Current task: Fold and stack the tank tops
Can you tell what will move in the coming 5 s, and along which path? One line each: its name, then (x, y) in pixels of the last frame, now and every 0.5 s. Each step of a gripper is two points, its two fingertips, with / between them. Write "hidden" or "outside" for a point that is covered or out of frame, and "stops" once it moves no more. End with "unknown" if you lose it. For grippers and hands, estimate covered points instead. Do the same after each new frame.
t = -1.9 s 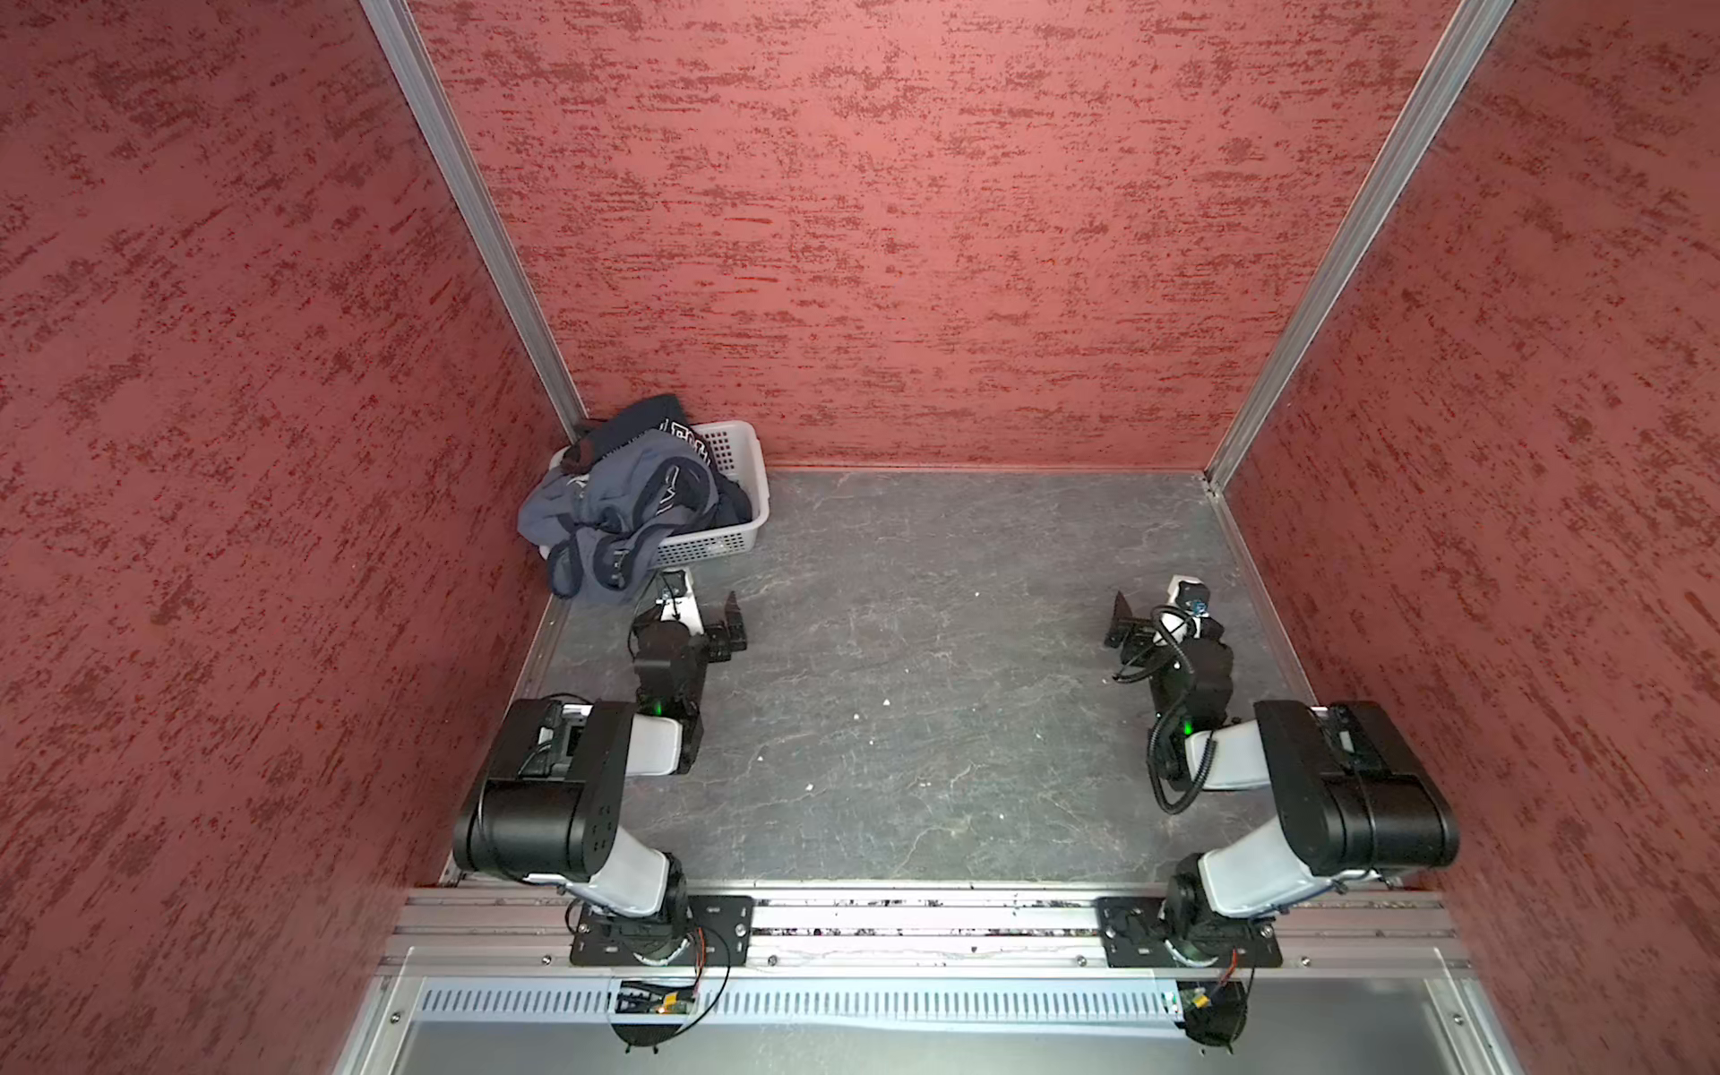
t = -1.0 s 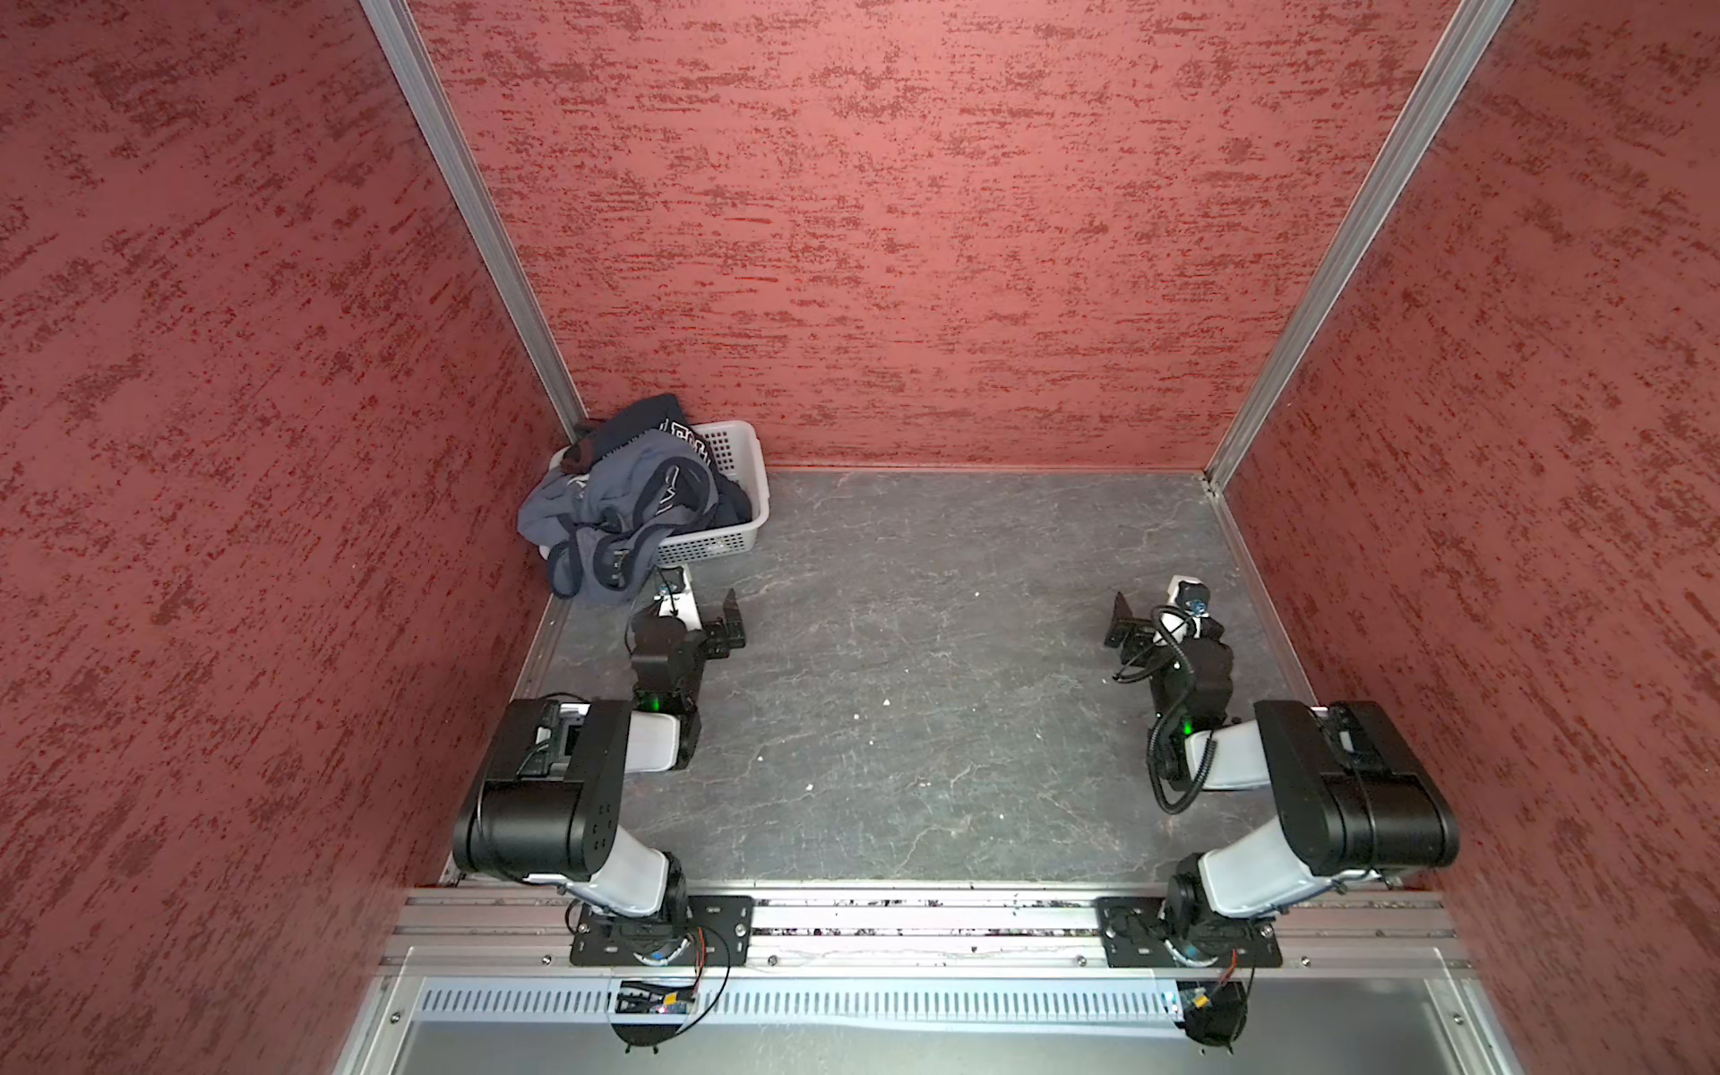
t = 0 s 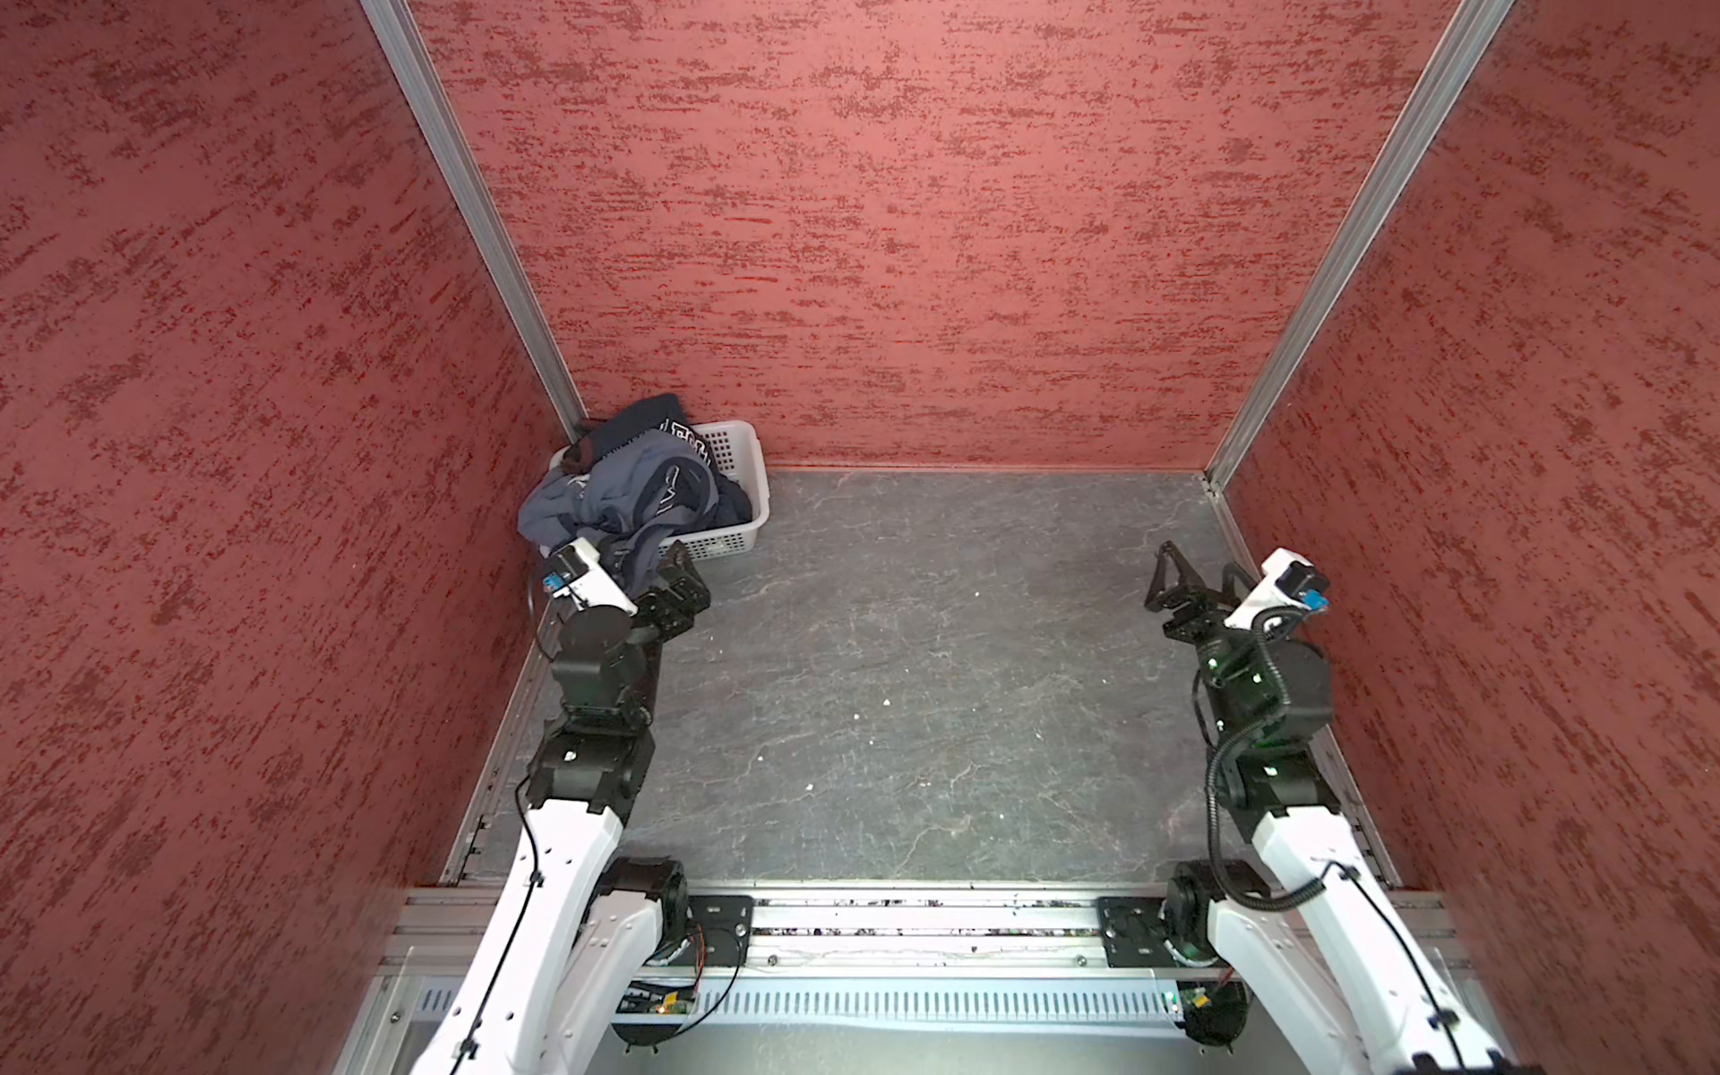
blue-grey tank top: (621, 511) (621, 511) (619, 511) (616, 509) (615, 499) (618, 478) (622, 458) (704, 467) (837, 567) (877, 599) (879, 599)
robot's left gripper: (620, 581)/(681, 547) (638, 504)/(690, 465) (689, 478)/(724, 455) (700, 475)/(728, 458) (711, 492)/(720, 487) (698, 428)/(702, 426) (657, 326)/(659, 324) (714, 202)/(716, 202) (1023, 366)/(1025, 366) (1070, 575)/(1138, 595) (835, 587)/(900, 578)
robot's right gripper: (1166, 546)/(1225, 567) (1118, 594)/(1169, 615) (1105, 610)/(1152, 633) (1103, 611)/(1149, 635) (1103, 610)/(1150, 634) (1103, 610)/(1150, 634) (1104, 612)/(1150, 636) (1114, 609)/(1160, 631) (1147, 608)/(1199, 635) (1172, 631)/(1228, 667) (1028, 687)/(1077, 704)

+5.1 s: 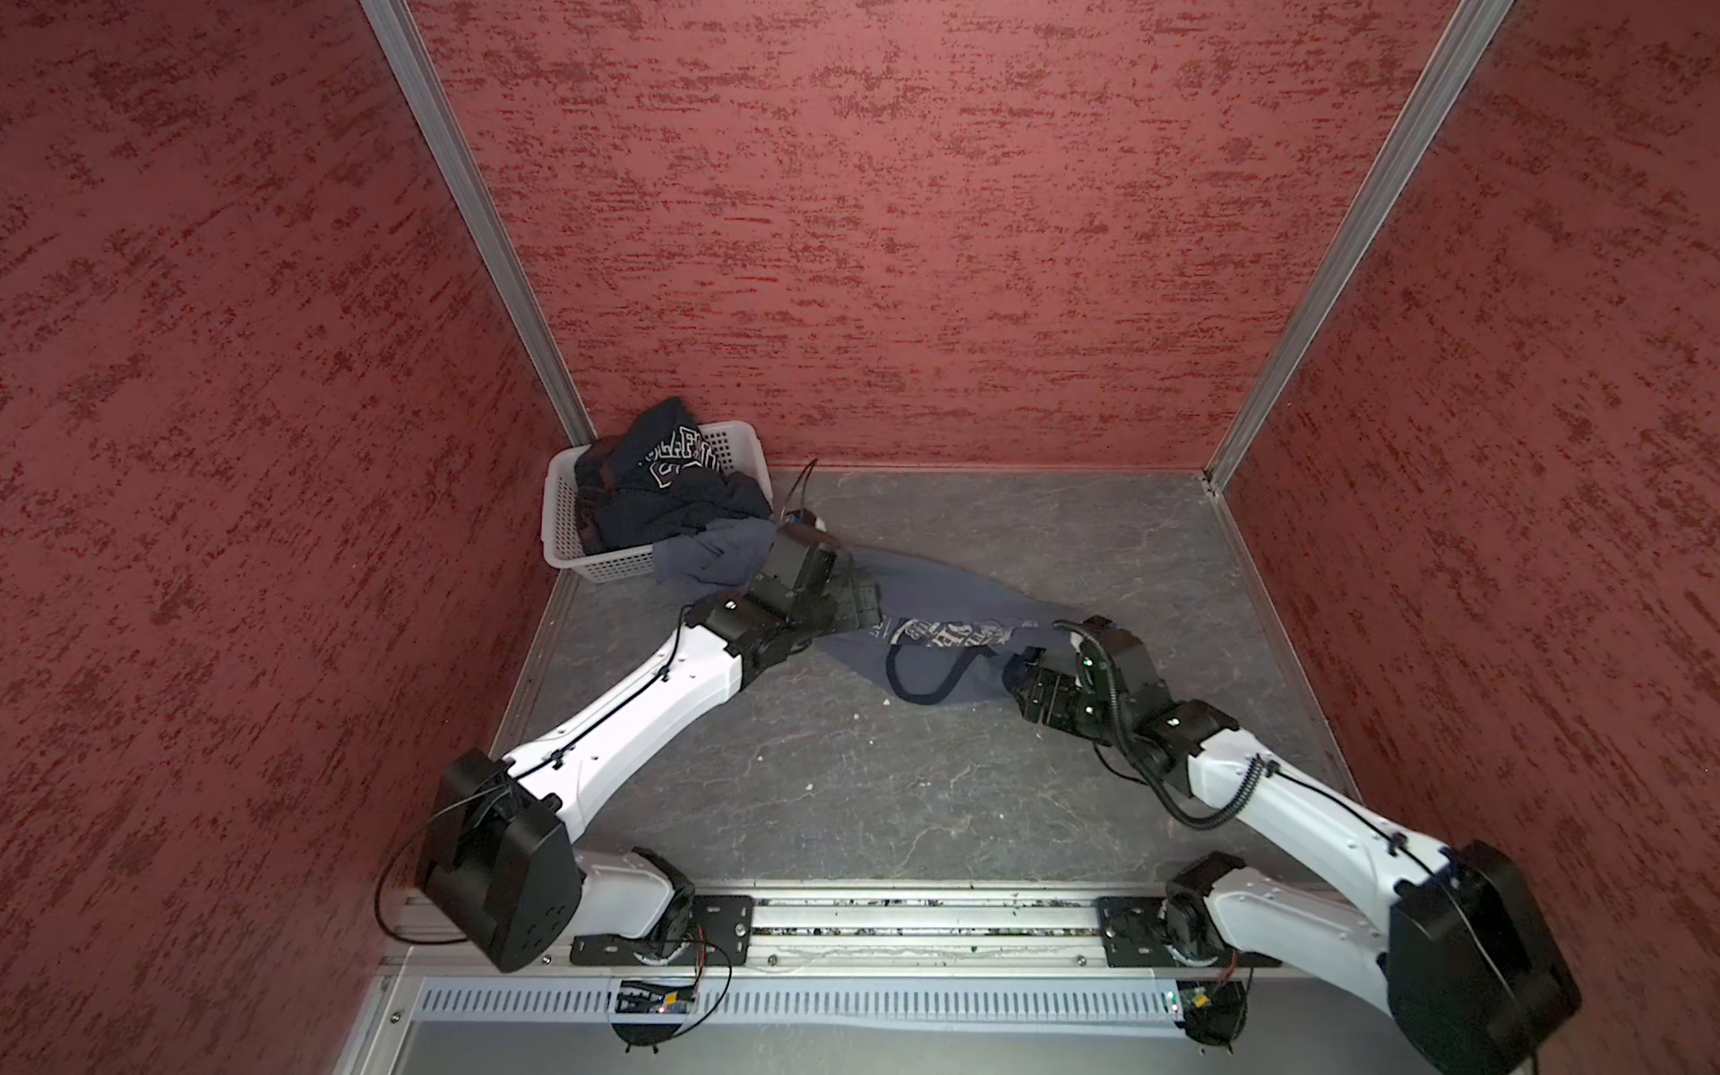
blue-grey tank top: (879, 599) (879, 599) (860, 586) (998, 655) (994, 669) (998, 645) (1008, 583) (978, 612) (976, 634) stops
robot's left gripper: (812, 604)/(875, 593) (744, 663)/(803, 640) (728, 660)/(787, 633) (770, 643)/(825, 623) (816, 603)/(856, 591) (844, 594)/(845, 593) (793, 476)/(793, 475) (770, 496)/(770, 496) (841, 498)/(851, 494) (776, 601)/(832, 588) (718, 689)/(761, 663)
robot's right gripper: (1014, 690)/(1063, 705) (990, 675)/(1007, 678) (1107, 609)/(1108, 610) (1156, 672)/(1157, 673) (1155, 684)/(1156, 685) (1161, 681)/(1162, 682) (1262, 560)/(1263, 561) (1279, 563)/(1281, 563) (1223, 547)/(1225, 548) (1134, 586)/(1187, 610) (1036, 724)/(1073, 738)

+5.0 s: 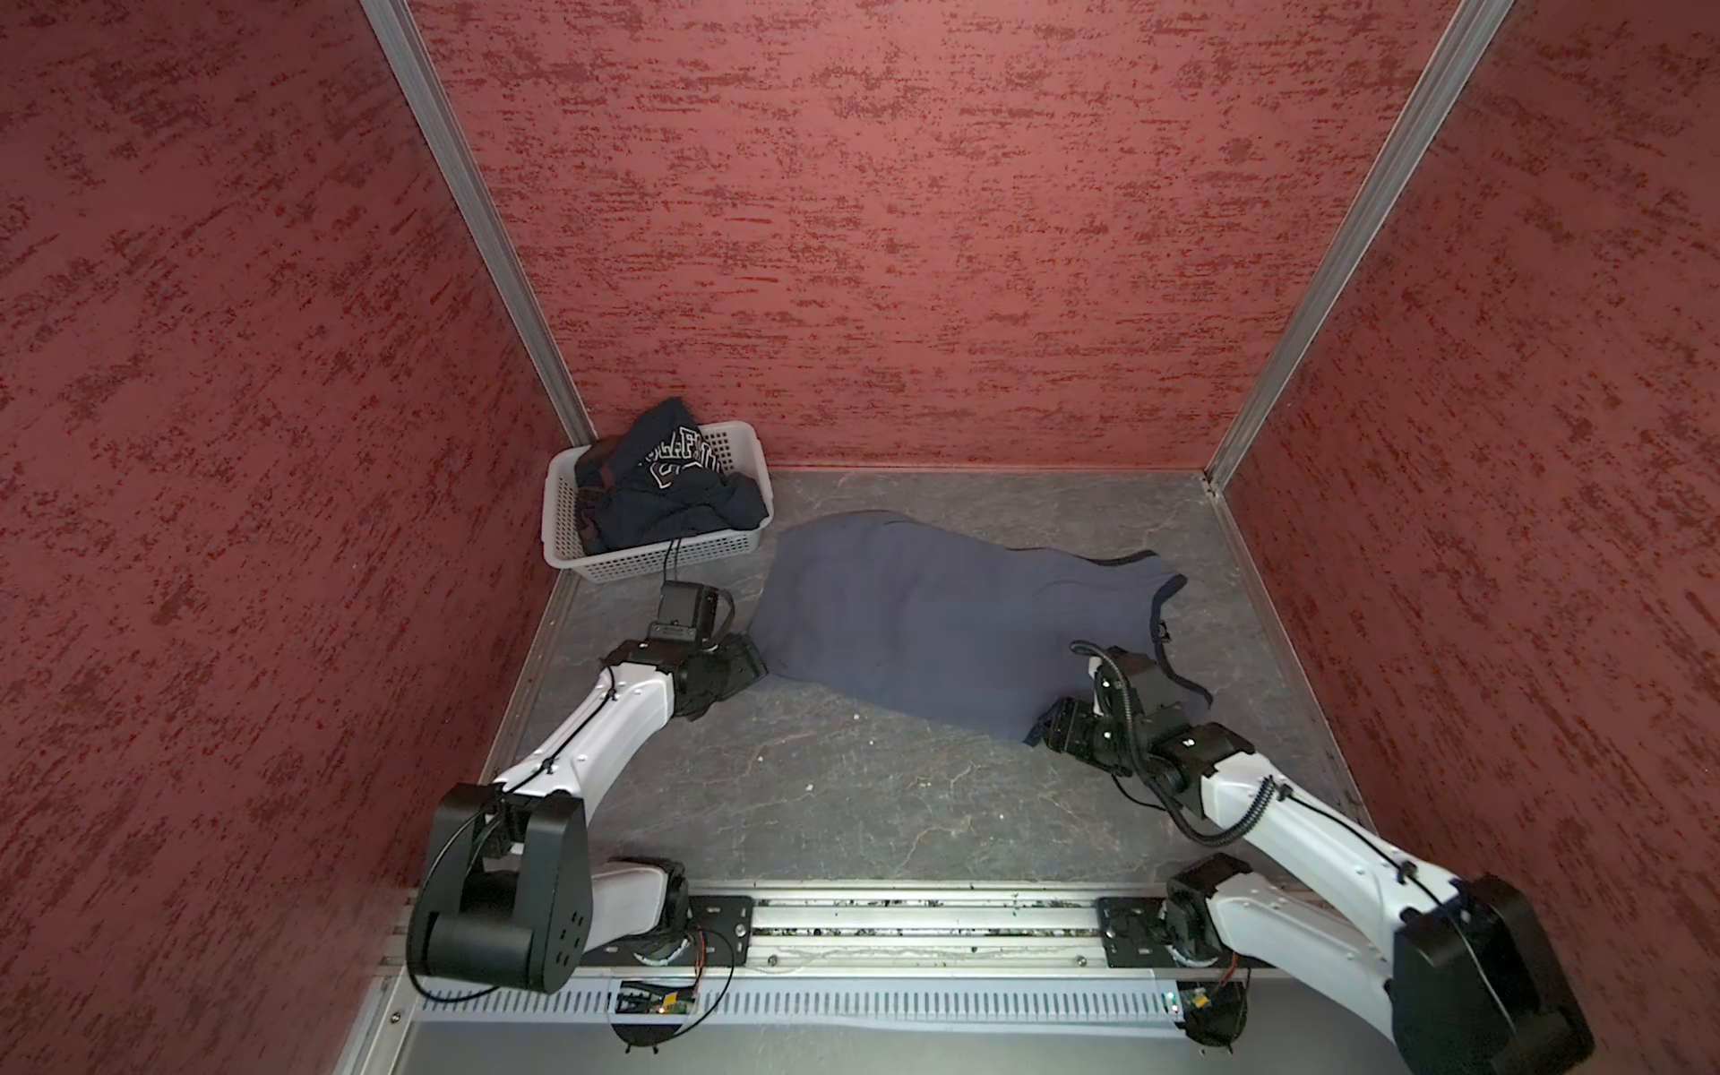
blue-grey tank top: (967, 623) (967, 623) (962, 613) (949, 640) (946, 647) stops
robot's left gripper: (718, 690)/(761, 663) (743, 675)/(765, 661) (761, 663)/(761, 663) (744, 583)/(744, 583) (769, 614)/(769, 614) (770, 616)/(771, 616) (773, 617)/(773, 617) (771, 612)/(787, 602) (753, 641)/(777, 627) (770, 652)/(783, 644) (777, 658)/(789, 652)
robot's right gripper: (1036, 724)/(1073, 738) (1021, 724)/(1029, 728) (1040, 696)/(1041, 696) (1101, 592)/(1101, 592) (1051, 611)/(1078, 619) (1014, 614)/(1038, 621) (1005, 619)/(1008, 620) (1052, 616)/(1053, 617) stops

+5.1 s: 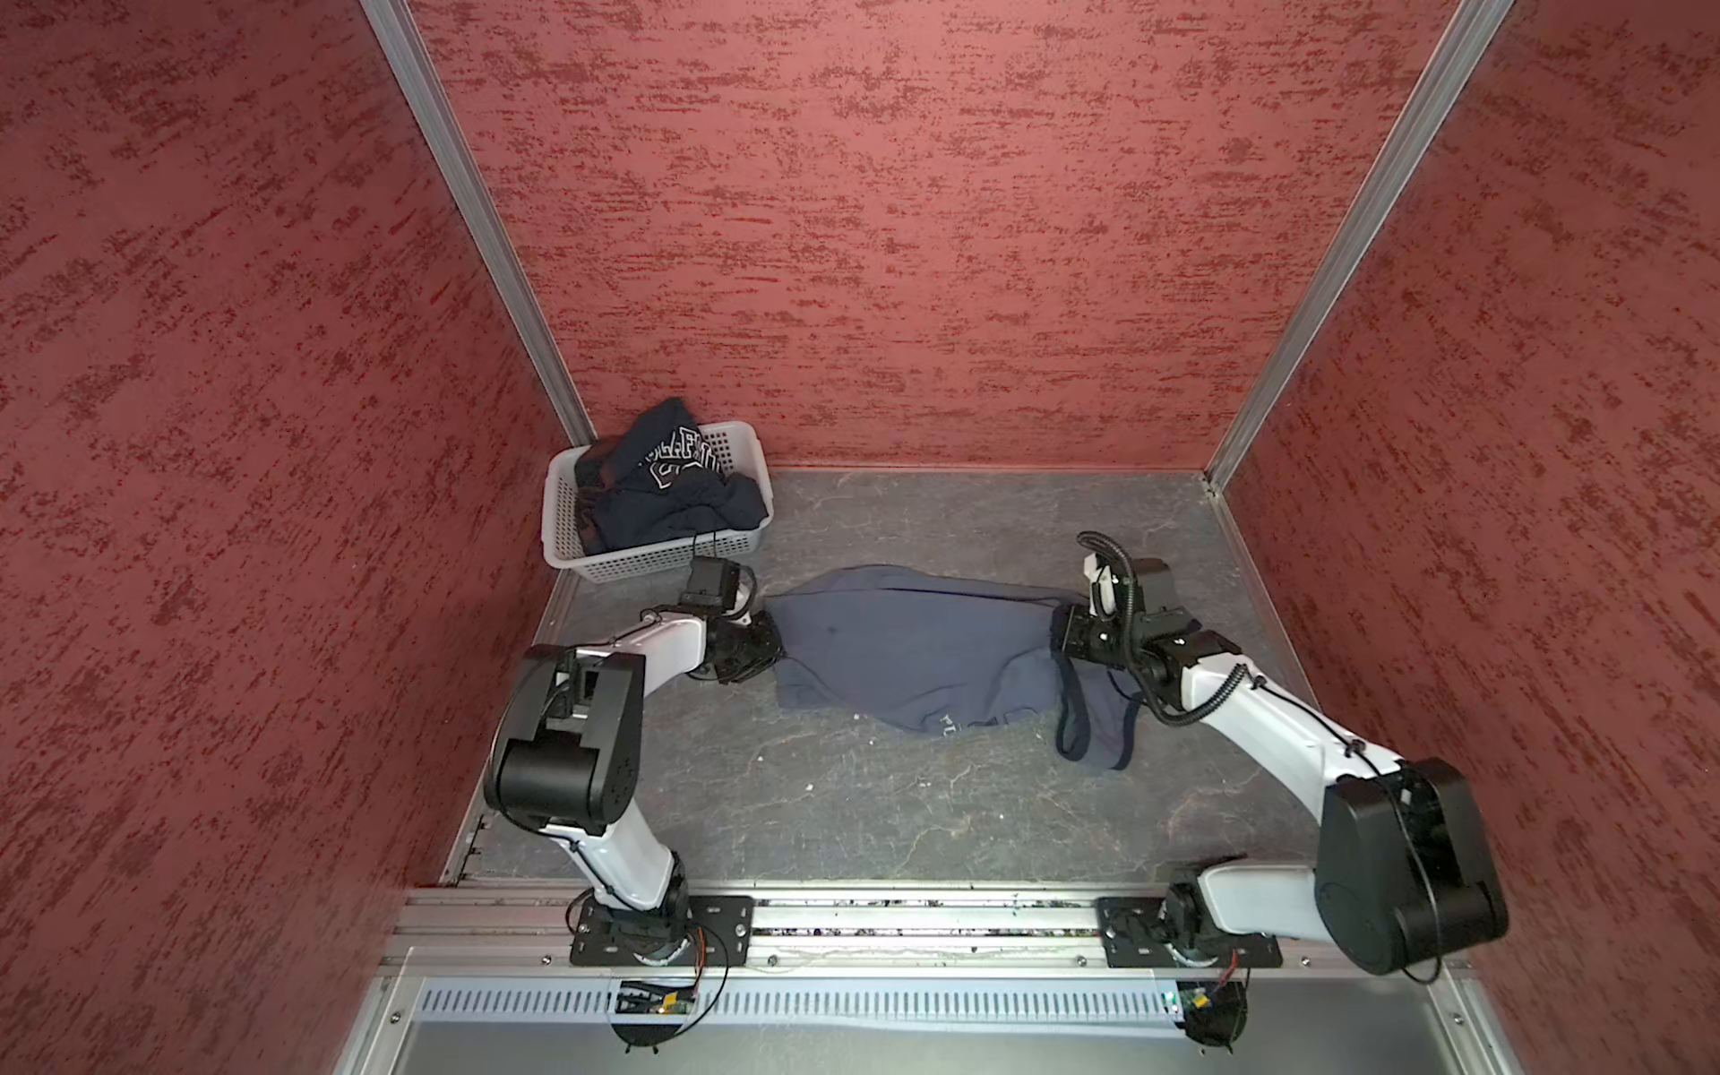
blue-grey tank top: (949, 656) (978, 640) (928, 599) (933, 640) (956, 492) (963, 468) (954, 575) (957, 591) stops
robot's left gripper: (778, 657)/(785, 653) (744, 584)/(745, 584) (662, 506)/(663, 506) (717, 488)/(718, 488) (762, 356)/(762, 356) (754, 431)/(754, 431) (717, 648)/(747, 630) (793, 630)/(829, 615) (821, 642)/(854, 627) (816, 639)/(846, 621) (794, 656)/(824, 636)
robot's right gripper: (1053, 626)/(1054, 626) (1106, 587)/(1107, 587) (1185, 518)/(1185, 518) (1160, 528)/(1161, 528) (1190, 387)/(1191, 387) (1163, 427)/(1164, 427) (1069, 615)/(1102, 628) (1132, 646)/(1173, 676) (1136, 693)/(1160, 718) (1141, 696)/(1142, 697) (1203, 638)/(1208, 641)

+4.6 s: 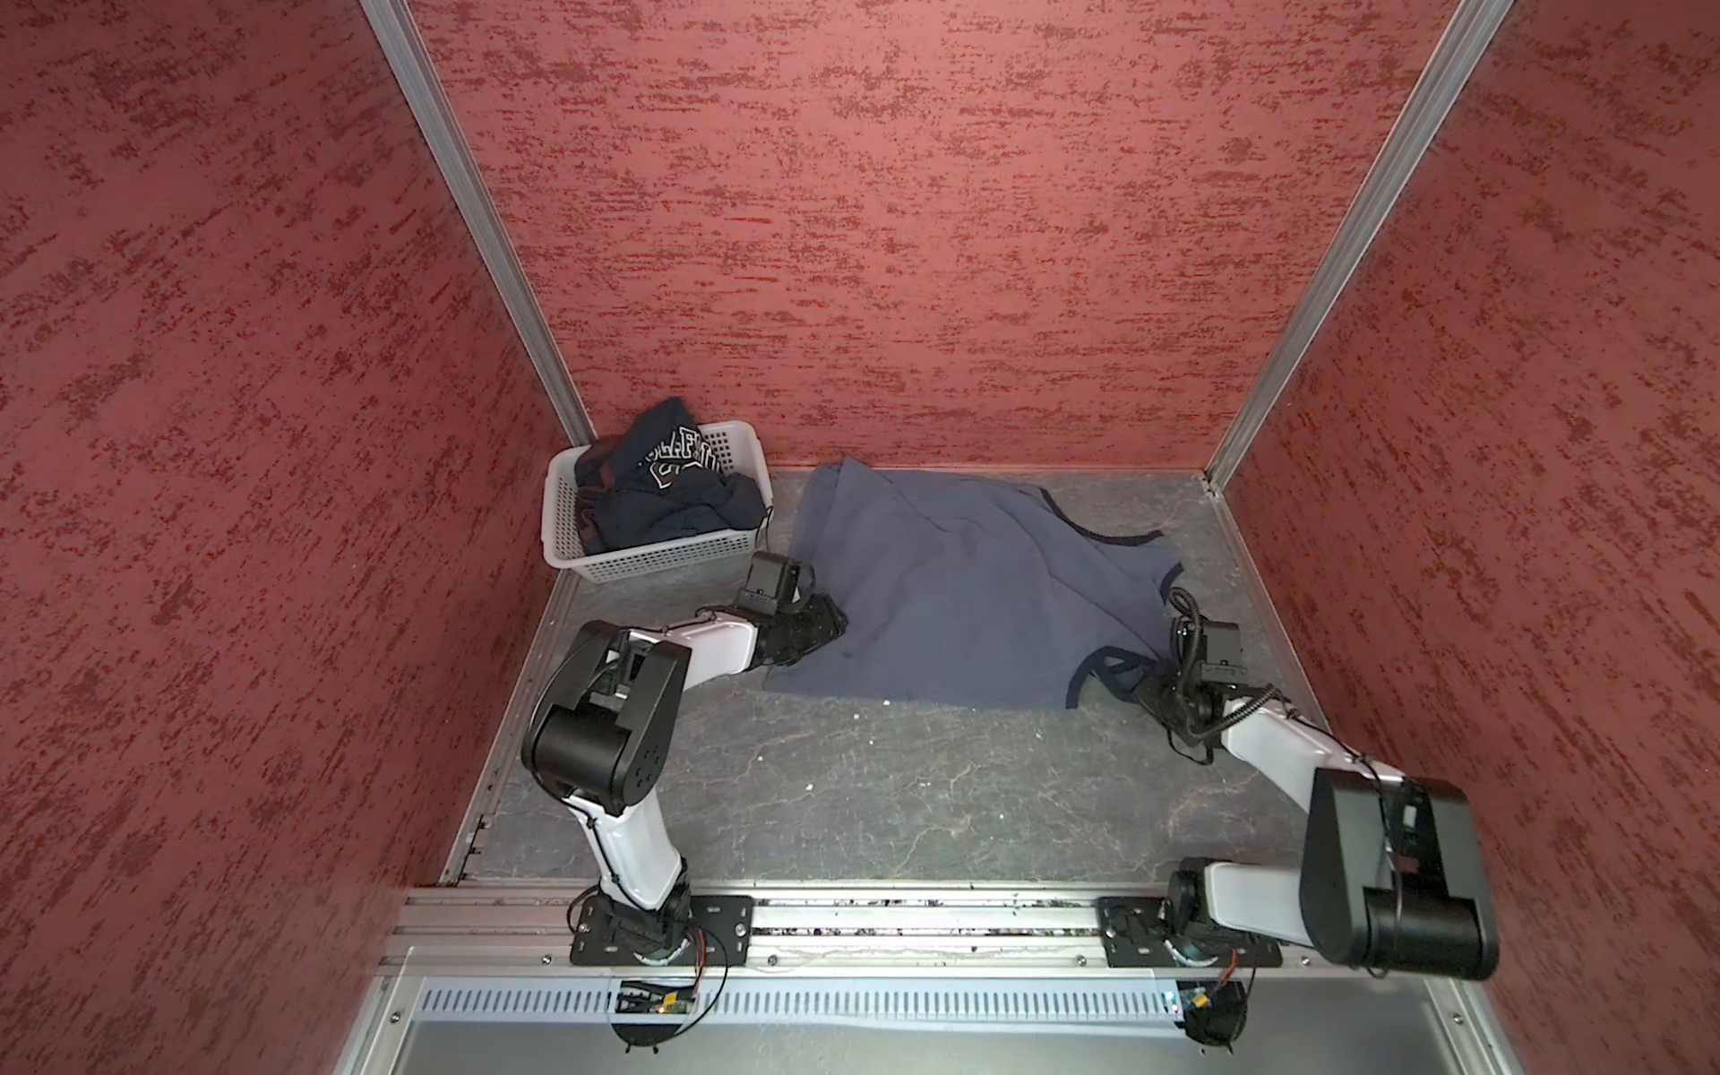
blue-grey tank top: (957, 591) (959, 604) (959, 610) (959, 612) (956, 627) (954, 637) (954, 637) (965, 669) (967, 671) (972, 680) (990, 726)
robot's left gripper: (815, 640)/(845, 622) (791, 659)/(821, 638) (781, 666)/(811, 644) (780, 668)/(811, 647) (774, 717)/(810, 697) (801, 669)/(845, 651) (811, 707)/(854, 691) (825, 779)/(873, 771) (825, 636)/(866, 621) (848, 659)/(890, 647) (871, 727)/(918, 724)
robot's right gripper: (1153, 696)/(1154, 697) (1189, 659)/(1208, 671) (1175, 643)/(1226, 679) (1143, 672)/(1181, 709) (1200, 676)/(1234, 722) (1114, 615)/(1151, 645) (1083, 654)/(1121, 683) (1154, 673)/(1191, 713) (1077, 608)/(1117, 632) (1054, 636)/(1093, 656) (1090, 679)/(1132, 704)

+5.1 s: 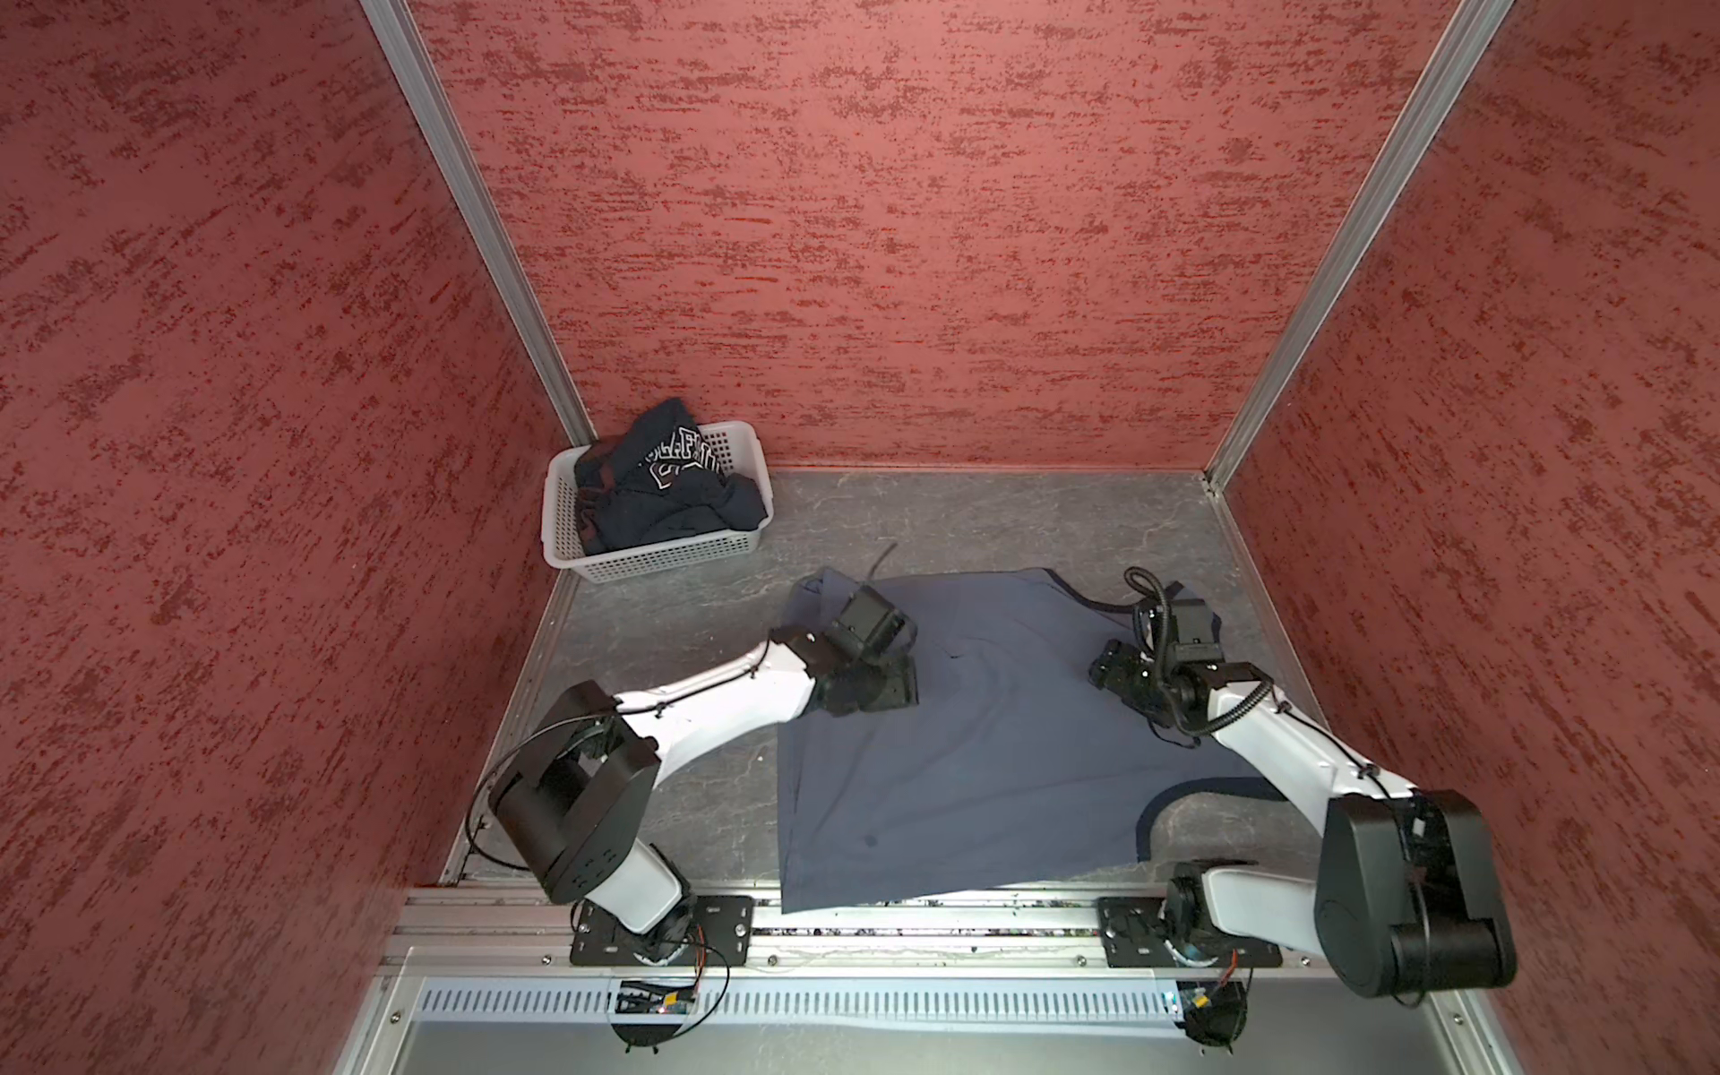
blue-grey tank top: (994, 736) (994, 736) (994, 736) (994, 736) (999, 740) (1005, 746) (1005, 751) (996, 767) stops
robot's left gripper: (867, 692)/(914, 685) (813, 575)/(847, 560) (817, 576)/(842, 566) (831, 569)/(833, 568) (846, 589)/(846, 589) (822, 681)/(822, 681) (812, 677)/(812, 677) (802, 723)/(807, 721) (784, 729)/(806, 719) (804, 719)/(819, 712) (817, 701)/(820, 700)
robot's right gripper: (1091, 668)/(1133, 693) (1085, 667)/(1126, 692) (1082, 673)/(1122, 698) (1084, 630)/(1124, 653) (1059, 568)/(1089, 585) (1039, 562)/(1062, 573) (1058, 578)/(1059, 579) (1097, 690)/(1098, 690) (1094, 672)/(1110, 682) stops

